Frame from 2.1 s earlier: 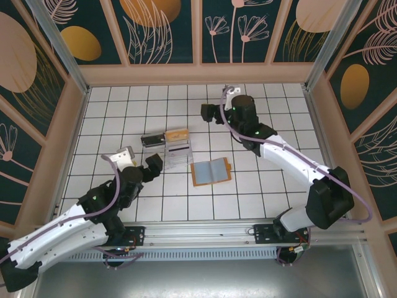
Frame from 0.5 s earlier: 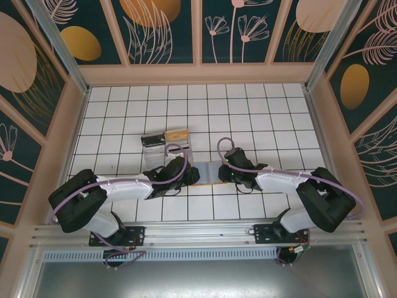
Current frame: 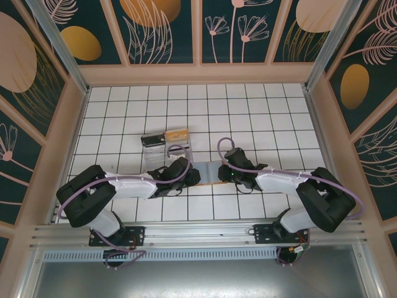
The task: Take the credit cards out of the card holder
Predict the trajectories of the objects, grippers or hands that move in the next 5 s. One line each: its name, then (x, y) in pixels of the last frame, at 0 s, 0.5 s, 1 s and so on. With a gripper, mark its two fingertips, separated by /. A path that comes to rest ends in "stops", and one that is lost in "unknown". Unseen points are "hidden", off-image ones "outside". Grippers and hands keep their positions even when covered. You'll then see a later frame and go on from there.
robot's left gripper: (191, 177)/(198, 175) (194, 176)/(204, 174) (198, 175)/(210, 173) (199, 175)/(211, 172) (200, 173)/(212, 171) (212, 170)/(223, 168) (210, 168)/(221, 167) (191, 173)/(199, 171) (194, 174)/(198, 173) stops
robot's right gripper: (221, 173)/(226, 173) (221, 173)/(226, 173) (221, 172)/(226, 173) (221, 172)/(226, 173) (228, 168)/(234, 169) (231, 176)/(236, 177) (230, 175)/(235, 176) (218, 167)/(222, 167) (207, 170)/(211, 170) stops

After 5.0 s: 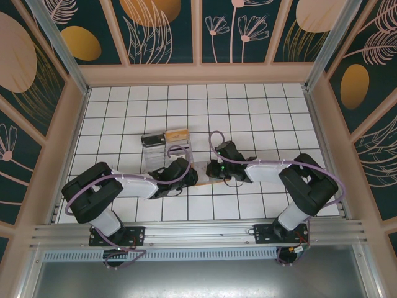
first white credit card: (201, 172) (205, 172) (206, 171) (203, 171) (204, 171) (205, 171) (213, 169) (226, 161) (218, 147) (196, 140) hidden
robot's left gripper: (195, 176)/(197, 176) (195, 176)/(196, 176) (195, 176)/(196, 176) (195, 174)/(197, 173) (197, 175)/(198, 175) (197, 174)/(197, 174) (197, 174)/(197, 174) (197, 174)/(198, 174) (179, 152)/(197, 148) (144, 159)/(162, 152) (136, 161)/(153, 154)
robot's right gripper: (208, 172)/(208, 172) (211, 171)/(211, 171) (214, 171)/(215, 171) (210, 171)/(210, 171) (210, 171)/(210, 171) (211, 170)/(211, 170) (217, 170)/(217, 170) (231, 161)/(231, 161) (223, 146)/(223, 146) (192, 145)/(192, 145) (182, 155)/(182, 155)

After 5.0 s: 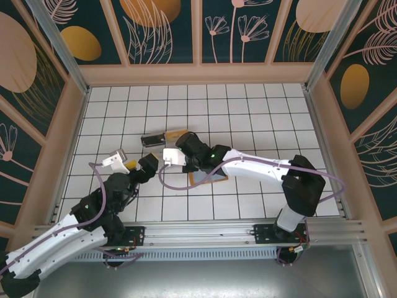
robot's left gripper: (136, 161)/(153, 154) (134, 164)/(152, 157) (134, 164)/(152, 157) (134, 165)/(151, 157) (134, 165)/(151, 157) (142, 166)/(160, 160) (168, 171)/(182, 167) (185, 177)/(194, 174) (193, 175)/(200, 172) stops
robot's right gripper: (182, 155)/(182, 155) (181, 155)/(181, 155) (181, 155)/(181, 155) (180, 156)/(180, 151) (181, 152)/(181, 147) (193, 142)/(196, 137) (220, 154)/(225, 153) (223, 171)/(228, 172) stops

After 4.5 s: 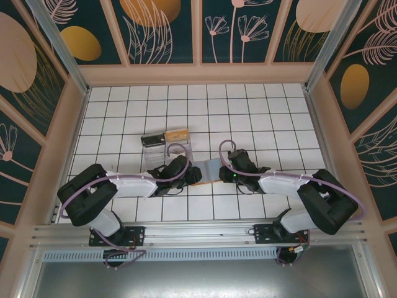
robot's left gripper: (192, 176)/(199, 174) (194, 175)/(201, 173) (195, 175)/(205, 172) (192, 173)/(202, 170) (191, 175)/(200, 173) (190, 176)/(198, 173) (189, 177)/(197, 174) (190, 176)/(199, 173) (191, 176)/(202, 172) (195, 174)/(205, 171) (192, 174)/(209, 169)

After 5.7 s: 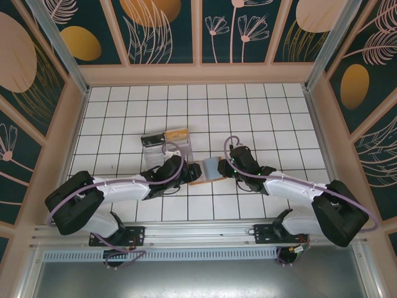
robot's left gripper: (188, 172)/(199, 169) (191, 173)/(192, 173) (191, 175)/(191, 175) (191, 175)/(191, 175) (190, 175)/(191, 175) (190, 175)/(191, 175) (190, 174)/(190, 174) (192, 173)/(193, 173) stops
robot's right gripper: (220, 165)/(225, 165) (208, 166)/(210, 166) (204, 171)/(207, 172) (204, 171)/(204, 171) (207, 171)/(208, 171) (209, 171)/(209, 171) (205, 172)/(206, 172) (205, 171)/(206, 172) (206, 170)/(207, 171) (209, 169)/(209, 169) (210, 169)/(210, 169)

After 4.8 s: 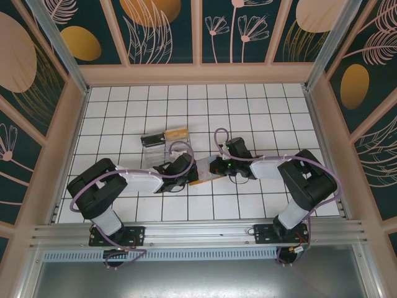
second white credit card: (204, 169) (203, 169) (204, 169) (205, 169) (205, 169) (206, 169) (207, 169) (210, 168) (213, 167) (222, 160) (229, 155)
robot's left gripper: (194, 172)/(195, 172) (195, 172)/(195, 172) (195, 173)/(196, 172) (196, 173)/(196, 173) (196, 173)/(197, 173) (196, 173)/(197, 173) (197, 173)/(197, 173) (197, 173)/(197, 173) (197, 173)/(197, 173) (197, 173)/(197, 173) (183, 162)/(199, 159)
robot's right gripper: (210, 169)/(210, 169) (209, 169)/(209, 170) (210, 169)/(211, 169) (212, 169)/(212, 169) (211, 168)/(212, 169) (212, 169)/(212, 169) (213, 169)/(213, 169) (215, 169)/(215, 169) (218, 166)/(219, 166) (231, 159)/(232, 160) (229, 152)/(229, 152)

